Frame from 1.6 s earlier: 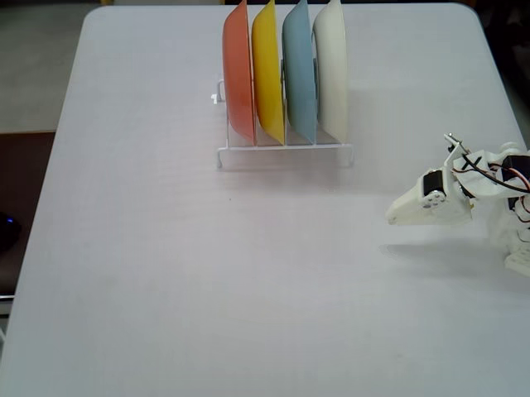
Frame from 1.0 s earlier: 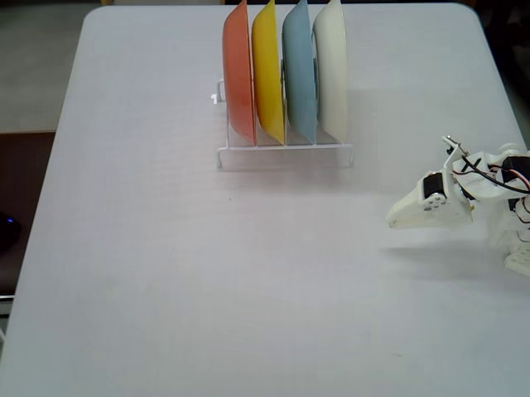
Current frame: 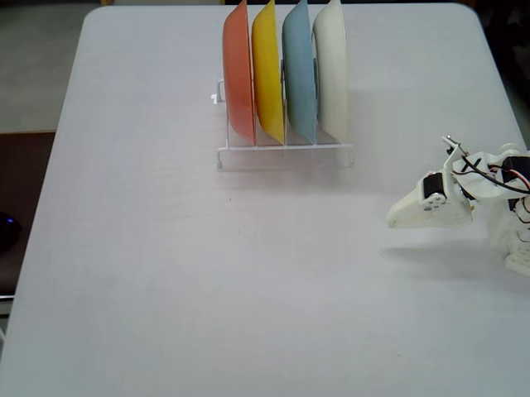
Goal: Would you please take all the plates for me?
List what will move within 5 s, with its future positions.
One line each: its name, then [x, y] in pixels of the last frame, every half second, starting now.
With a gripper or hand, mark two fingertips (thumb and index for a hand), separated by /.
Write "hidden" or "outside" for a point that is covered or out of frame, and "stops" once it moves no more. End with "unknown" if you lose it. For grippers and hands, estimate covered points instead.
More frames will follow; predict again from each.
cream plate: [331, 71] [331, 71] [331, 71] [331, 71] [331, 71] [333, 71] [339, 71] [345, 69] [356, 80] [352, 96] [292, 126]
gripper: [387, 215]/[387, 215] [378, 196]/[378, 196] [397, 133]/[397, 133] [379, 81]/[367, 69] [375, 60]/[352, 51] [351, 56]/[326, 49] [346, 57]/[342, 55] [357, 22]/[356, 21] outside [407, 16]/[408, 16] [350, 49]/[351, 49]

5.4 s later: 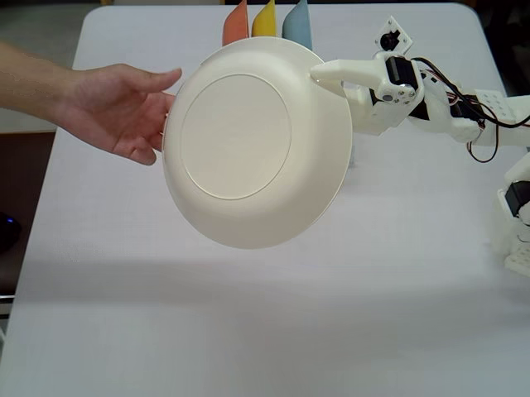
cream plate: [258, 142] [258, 137] [201, 131] hidden hidden hidden hidden hidden hidden hidden hidden
blue plate: [301, 72] [301, 72] [301, 72] [301, 72] [301, 72] [314, 66] [327, 59] [358, 102] [306, 128] [284, 135] [278, 141]
human hand: [181, 72]/[199, 106] [180, 85]/[199, 106] [121, 84]/[137, 103] outside outside outside outside outside outside [89, 89]/[121, 139] [207, 72]/[217, 93]
gripper: [327, 62]/[327, 61] [307, 73]/[320, 55] [317, 61]/[317, 39] [329, 36]/[315, 15] [312, 54]/[291, 35] [304, 40]/[303, 39] [341, 5]/[340, 4] [394, 33]/[394, 32] [371, 56]/[372, 55] [353, 64]/[354, 63] [350, 67]/[351, 66]

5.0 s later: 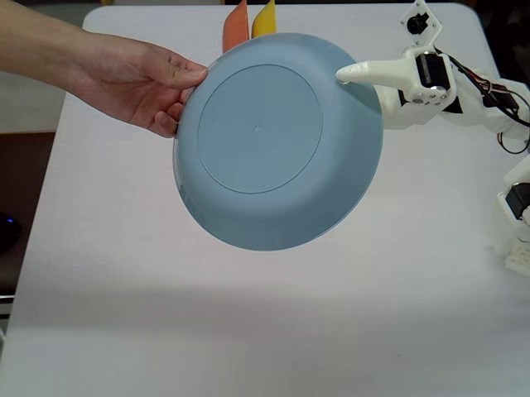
blue plate: [278, 141] [166, 181] hidden hidden hidden hidden hidden hidden hidden hidden hidden
yellow plate: [267, 72] [267, 72] [267, 72] [267, 72] [267, 72] [275, 72] [304, 49] [346, 84] [300, 111] [271, 115] [252, 115]
human hand: [207, 72]/[217, 93] [118, 96]/[141, 96] outside outside outside outside outside outside [41, 168]/[51, 203] [93, 123]/[107, 149] [158, 66]/[176, 81]
gripper: [350, 67]/[351, 66] [329, 67]/[355, 44] [299, 41]/[299, 40] [290, 48]/[276, 35] [273, 45]/[261, 36] [271, 39]/[270, 38] outside [402, 11]/[402, 10] [375, 34]/[376, 33] [343, 49]/[343, 48] [323, 40]/[348, 18]

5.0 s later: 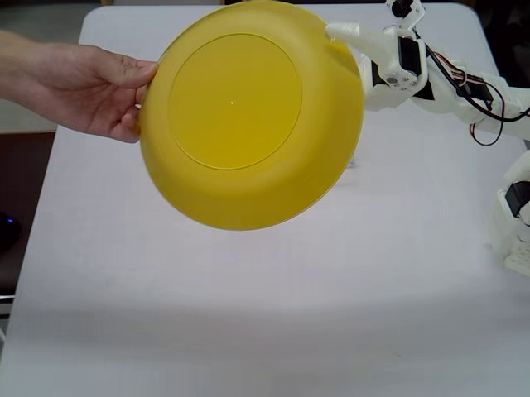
orange-red plate: [238, 72] [238, 72] [238, 72] [238, 72] [239, 72] [242, 72] [260, 60] [296, 28] [263, 58] [206, 116] [193, 119]
human hand: [158, 66]/[176, 81] outside outside outside outside outside outside outside outside [98, 75]/[124, 79] [101, 69]/[123, 71]
gripper: [323, 40]/[348, 18] [314, 16]/outside [267, 22]/[267, 4] [261, 52]/[250, 20] [252, 45]/[242, 17] [245, 39]/[244, 36] [269, 6]/[268, 6] outside outside [279, 57]/[280, 56] [279, 47]/[282, 46]

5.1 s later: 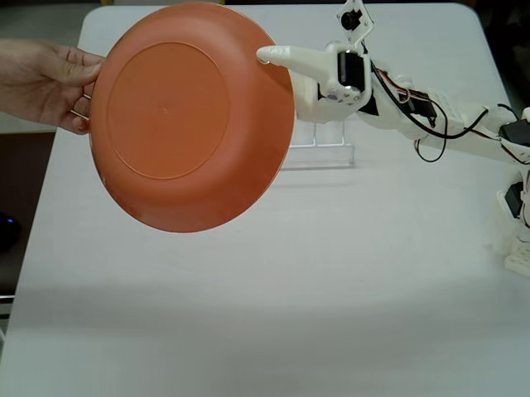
orange-red plate: [192, 117] [43, 136] hidden hidden hidden hidden hidden hidden hidden hidden hidden
human hand: [102, 67]/[123, 69] [8, 76]/[25, 96] outside outside outside outside outside outside outside outside outside
gripper: [275, 51]/[286, 42] [274, 61]/[299, 40] [332, 71]/[345, 46] [376, 144]/[382, 128] [375, 184]/[375, 184] [376, 202]/[376, 202] [377, 202]/[377, 201] [378, 207]/[378, 207] [385, 217]/[385, 217] stops

